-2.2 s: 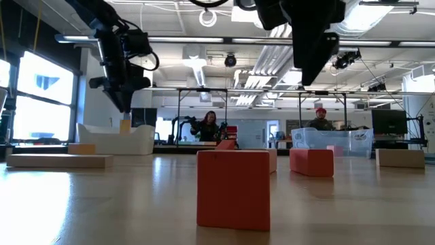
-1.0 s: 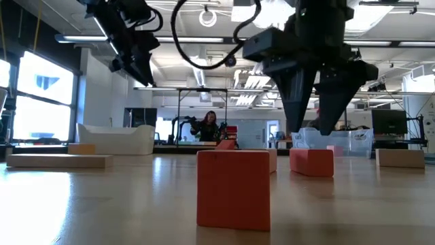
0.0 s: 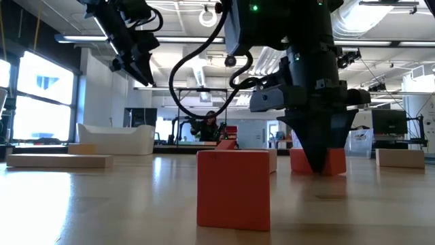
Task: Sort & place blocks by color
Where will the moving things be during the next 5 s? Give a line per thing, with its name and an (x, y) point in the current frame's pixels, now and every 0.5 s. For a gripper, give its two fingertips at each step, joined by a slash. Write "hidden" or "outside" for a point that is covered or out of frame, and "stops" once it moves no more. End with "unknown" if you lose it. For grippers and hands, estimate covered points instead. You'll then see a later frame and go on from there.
thick red rectangular block: (317, 161) (321, 147) (314, 119) (309, 106) (314, 107) (314, 118) (316, 130) (317, 135) (319, 146) stops
robot's left gripper: (148, 85)/(152, 83) (148, 85)/(152, 83) (148, 85)/(152, 83) (156, 80)/(160, 78) (170, 70)/(173, 69) (181, 59)/(181, 55) (183, 64)/(181, 57) (199, 84)/(197, 79) (205, 114)/(202, 113) (210, 134)/(206, 136) (210, 142)/(206, 145)
robot's right gripper: (320, 169)/(330, 166) (325, 158)/(332, 154) (320, 121)/(325, 117) (309, 110)/(313, 106) (316, 113)/(321, 110) (317, 122)/(321, 120) (318, 135)/(322, 133) (318, 136)/(323, 134) (318, 131)/(327, 128) (303, 120)/(311, 118) (291, 113)/(300, 111)

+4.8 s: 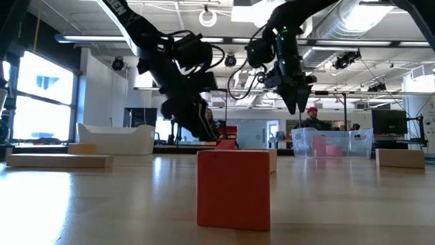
flat wooden block: hidden hidden hidden hidden (193, 119) (166, 100) (139, 102) (132, 116) (127, 125) hidden hidden
robot's left gripper: (211, 138)/(208, 140) (210, 151)/(206, 153) (209, 160)/(205, 162) (202, 157)/(200, 158) (187, 121)/(187, 122) (161, 80)/(162, 80) (133, 102)/(136, 102) (122, 116)/(127, 116) (120, 118)/(129, 119) (133, 99)/(141, 98) (134, 76)/(141, 73)
robot's right gripper: (294, 114)/(302, 112) (290, 112)/(298, 110) (291, 112)/(299, 110) (293, 110)/(300, 108) (280, 111)/(287, 109) (244, 105)/(250, 107) (224, 117)/(230, 118) (220, 136)/(225, 136) (216, 147)/(222, 146) (219, 155)/(225, 153) (221, 158)/(224, 157)

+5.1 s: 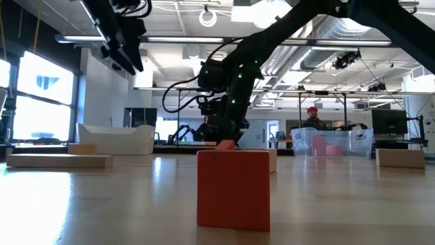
flat red block: hidden (234, 146) (256, 117) (291, 110) (321, 114) (334, 125) (347, 143) (353, 154) stops
robot's left gripper: (136, 73)/(142, 70) (142, 68)/(146, 63) (143, 66)/(146, 59) (137, 70)/(137, 64) (143, 64)/(139, 57) (146, 80)/(137, 74) (120, 104)/(104, 97) (104, 117)/(87, 111) (97, 135)/(77, 134) (92, 146)/(71, 145) (87, 155)/(75, 155)
robot's right gripper: (222, 158)/(225, 157) (231, 146)/(233, 146) (256, 118)/(257, 116) (295, 109)/(298, 107) (316, 118)/(320, 116) (330, 127)/(335, 125) (331, 128)/(341, 126) (327, 129)/(338, 128) stops

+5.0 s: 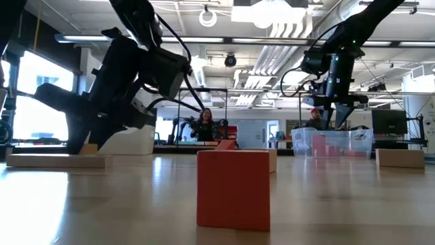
small orange block: (84, 152) (93, 145) (117, 116) (134, 97) (132, 102) (128, 108) (128, 116) (127, 125) hidden hidden hidden
robot's left gripper: (87, 155)/(74, 155) (94, 146)/(85, 146) (122, 114)/(117, 115) (134, 98)/(133, 99) (133, 99)/(135, 101) (126, 115)/(129, 116) (126, 125)/(131, 126) (123, 120)/(131, 121) (142, 98)/(147, 94) (149, 83)/(151, 78) (150, 83)/(151, 77)
robot's right gripper: (325, 130)/(336, 129) (313, 111)/(324, 113) (296, 99)/(305, 103) (285, 88)/(293, 94) (304, 89)/(312, 97) (353, 99)/(366, 104) (376, 104)/(386, 106) (390, 120)/(394, 116) (393, 131)/(395, 126) (400, 154)/(397, 147) (403, 158)/(402, 155)

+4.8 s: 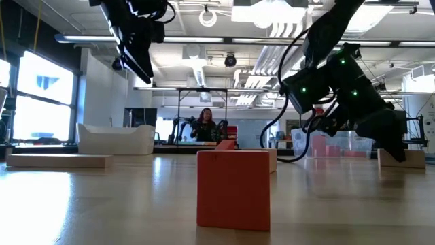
thick wooden rectangular block: (402, 159) (374, 150) (322, 114) (263, 72) (226, 41) (221, 29) (216, 17) (213, 12) (175, 22) (116, 28) (29, 15)
robot's left gripper: (149, 83)/(151, 77) (150, 83)/(152, 77) (163, 76)/(162, 68) (187, 52)/(183, 41) (202, 31)/(200, 16) (206, 27)/(205, 14) (213, 15)/(213, 2) (214, 15)/(214, 10) (186, 36)/(185, 30) (118, 39)/(112, 30) outside
robot's right gripper: (404, 160)/(402, 155) (382, 151)/(382, 149) (309, 122)/(311, 124) (248, 72)/(250, 76) (220, 26)/(221, 31) (215, 5)/(217, 12) outside/(216, 5) (215, 1)/(216, 10) (218, 8)/(219, 25) (234, 27)/(229, 42) (253, 49)/(237, 60)

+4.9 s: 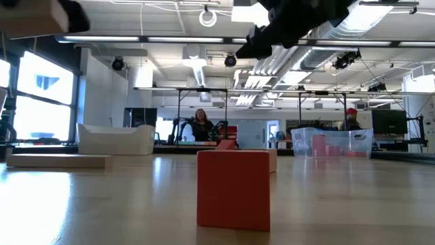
orange rectangular block: (257, 161) (257, 161) (257, 161) (257, 161) (259, 161) (257, 161) (243, 152) (213, 119) (177, 66) (168, 54) (166, 51)
robot's left gripper: (25, 25)/(8, 10) outside outside outside outside (39, 7)/outside (97, 32)/(92, 23) (111, 42)/(105, 36) (135, 28)/(129, 21) (157, 37)/(153, 32) (170, 45)/(167, 44)
robot's right gripper: (251, 44)/(237, 55) (266, 86)/(243, 90) (281, 126)/(250, 125) (278, 153)/(247, 148) (276, 161)/(251, 155) (275, 170)/(254, 166) (264, 166)/(254, 165) (220, 129)/(215, 128) (179, 71)/(180, 71) (172, 49)/(173, 50) (172, 49)/(174, 51)

